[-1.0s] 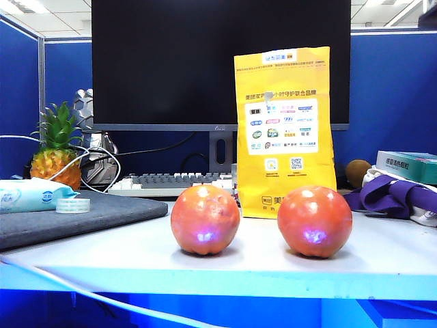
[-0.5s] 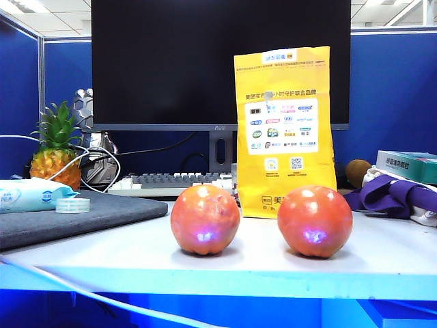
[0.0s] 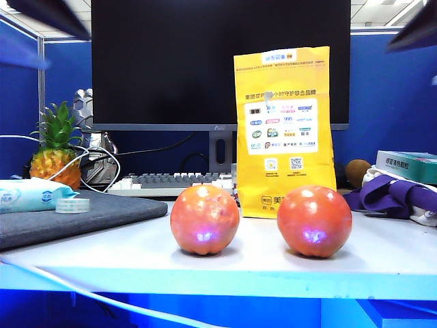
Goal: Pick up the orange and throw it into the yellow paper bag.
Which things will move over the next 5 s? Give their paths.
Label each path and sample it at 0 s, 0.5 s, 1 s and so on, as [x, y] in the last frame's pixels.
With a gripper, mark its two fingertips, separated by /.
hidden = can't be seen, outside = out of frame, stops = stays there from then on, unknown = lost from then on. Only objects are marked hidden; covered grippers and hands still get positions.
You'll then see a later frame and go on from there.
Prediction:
red-orange round fruit: [315, 221] [315, 221] [315, 221] [315, 221] [313, 219] [276, 101] [270, 5] [298, 27] hidden hidden hidden
robot's left gripper: [45, 71]/[88, 47] [58, 72]/[99, 51] [90, 124]/[130, 103] [136, 115]/[176, 92] [136, 116]/[177, 92] [162, 60]/[201, 35] outside outside outside outside outside
robot's right gripper: [386, 41]/[433, 73] [339, 90]/[383, 119] [307, 180]/[355, 206] [297, 190]/[342, 213] [294, 205]/[328, 225] [257, 82]/[283, 105] outside [275, 37]/[306, 31] outside outside outside

